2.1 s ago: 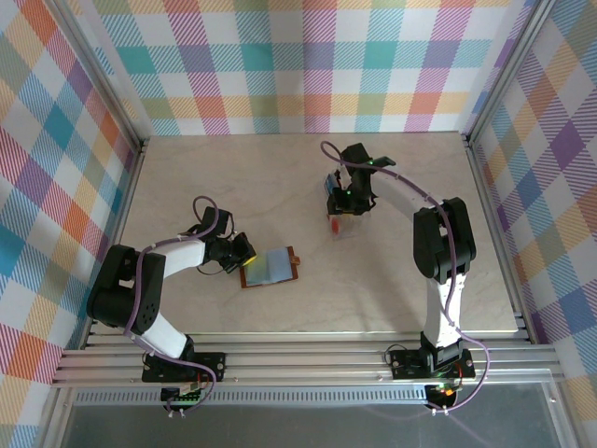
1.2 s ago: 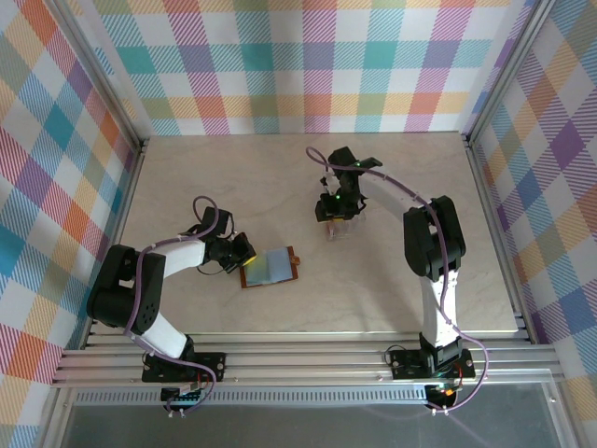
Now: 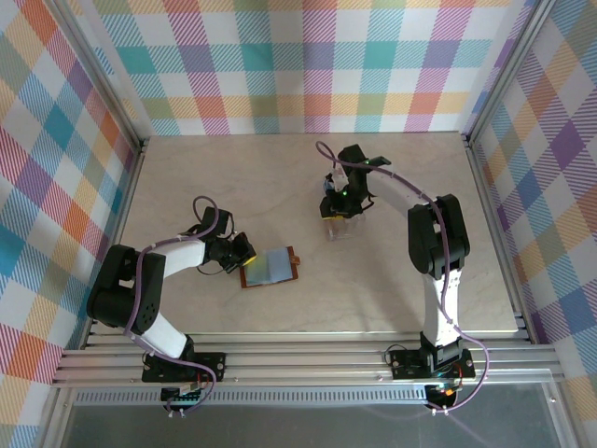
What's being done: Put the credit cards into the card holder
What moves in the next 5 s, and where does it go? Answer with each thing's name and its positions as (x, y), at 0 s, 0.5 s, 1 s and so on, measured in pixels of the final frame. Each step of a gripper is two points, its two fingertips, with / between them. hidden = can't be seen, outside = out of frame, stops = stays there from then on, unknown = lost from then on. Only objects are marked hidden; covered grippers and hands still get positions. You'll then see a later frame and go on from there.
white card with red circle: (332, 223) (332, 223) (332, 223) (332, 220) (334, 216) (328, 215) (293, 240) (281, 254) (276, 264) (272, 267) (269, 268)
robot's left gripper: (254, 258)/(254, 258) (254, 258)/(254, 258) (254, 258)/(254, 258) (254, 258)/(254, 258) (254, 258)/(254, 258) (254, 258)/(254, 258) (250, 263)/(250, 263) (248, 264)/(248, 264) (242, 264)/(242, 264) stops
robot's right gripper: (323, 217)/(330, 218) (326, 217)/(329, 217) (327, 217)/(328, 217) (330, 214)/(331, 214) (339, 211)/(339, 211) (339, 206)/(339, 206) (296, 232)/(297, 232) (286, 250)/(286, 250) (283, 256)/(283, 256) (275, 257)/(276, 257) (276, 263)/(276, 263)

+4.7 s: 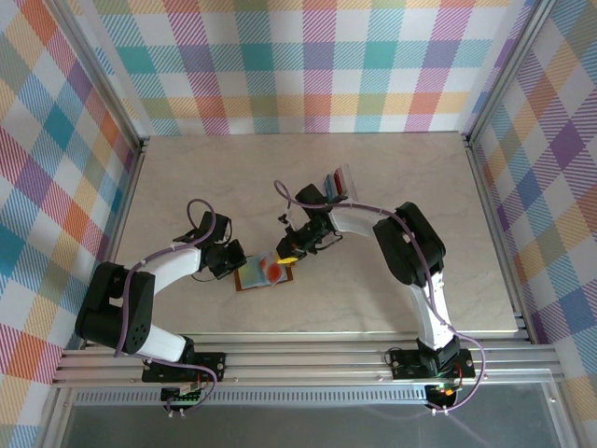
brown leather card holder: (263, 271) (263, 271) (263, 271) (263, 271) (263, 271) (263, 272) (266, 271) (270, 267) (279, 262) stops
white card with red circle: (271, 268) (268, 269) (264, 267) (264, 267) (263, 268) (262, 268) (256, 270) (255, 268) (266, 264) stops
robot's left gripper: (241, 264)/(242, 263) (241, 264)/(242, 263) (241, 264)/(242, 263) (238, 266)/(242, 263) (236, 276)/(236, 275) (238, 277)/(238, 277) (241, 275)/(242, 275) (243, 274)/(243, 274) (254, 266)/(254, 266) stops
robot's right gripper: (277, 262)/(277, 262) (274, 262)/(275, 262) (271, 260)/(271, 260) (272, 262)/(272, 262) (272, 262)/(272, 262) (270, 263)/(271, 263) (263, 264)/(263, 264) (262, 265)/(262, 265) (273, 253)/(283, 252) (288, 244)/(298, 243) (286, 250)/(298, 247)

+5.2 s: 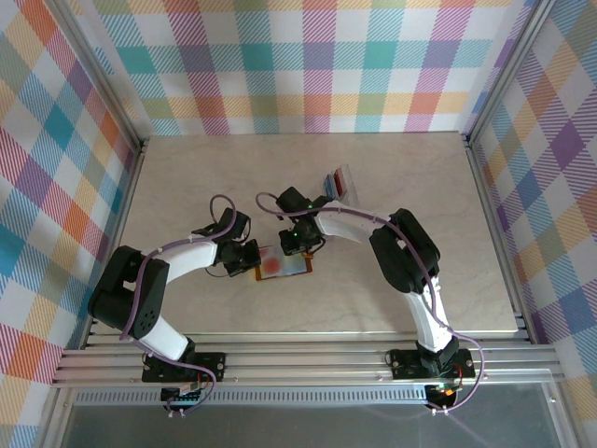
robot's left gripper: (257, 265)/(257, 265) (257, 265)/(257, 265) (257, 266)/(258, 266) (262, 262)/(262, 262) (262, 262)/(262, 262) (270, 259)/(271, 259) (260, 266)/(263, 264) (255, 261)/(255, 261) (264, 257)/(264, 257) stops
robot's right gripper: (288, 252)/(293, 250) (287, 255)/(288, 255) (275, 259)/(283, 258) (272, 264)/(289, 265) (281, 257)/(295, 257) (269, 254)/(281, 254) (263, 258)/(278, 261) (262, 256)/(277, 261) (262, 254)/(277, 260) (262, 254)/(277, 260) (267, 244)/(284, 248)

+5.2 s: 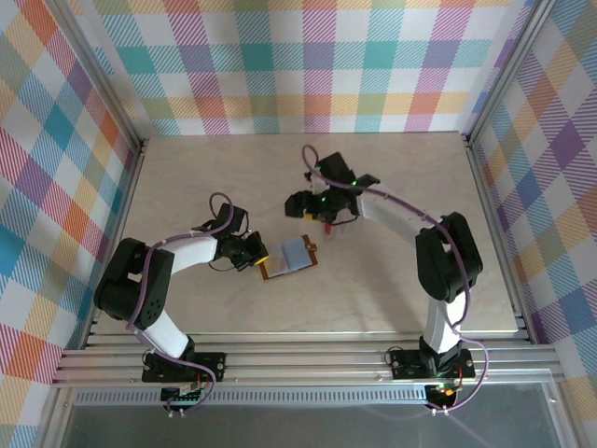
robot's right gripper: (287, 214)/(306, 217) (316, 211)/(337, 211) (313, 216)/(334, 215) (308, 224)/(328, 221) (311, 222)/(328, 222) (315, 215)/(328, 217) (313, 222)/(327, 222) (315, 223)/(323, 224) (318, 224)/(322, 224) (321, 223)/(322, 223) (329, 216)/(329, 216)

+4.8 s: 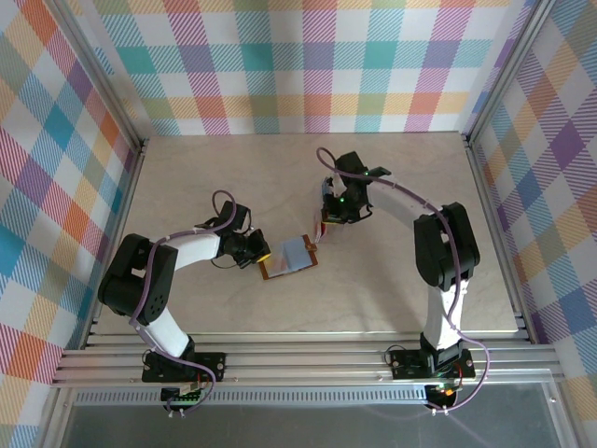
white card with red circle: (323, 225) (324, 221) (300, 237) (294, 249) (293, 261) (291, 261) (286, 256) (284, 258) (283, 258) (279, 259) (274, 262)
robot's left gripper: (268, 255)/(269, 255) (268, 255)/(269, 255) (268, 255)/(268, 255) (268, 255)/(268, 255) (268, 255)/(268, 255) (268, 255)/(268, 255) (268, 255)/(268, 255) (260, 260)/(262, 259) (257, 265)/(257, 265) stops
robot's right gripper: (325, 221)/(325, 221) (338, 213)/(338, 213) (306, 228)/(306, 228) (298, 251)/(298, 251) (300, 258)/(300, 258) (299, 259)/(300, 259) (292, 254)/(292, 254) (291, 255)/(292, 255) (291, 255)/(291, 255) (284, 257)/(284, 257) (280, 261)/(281, 261)

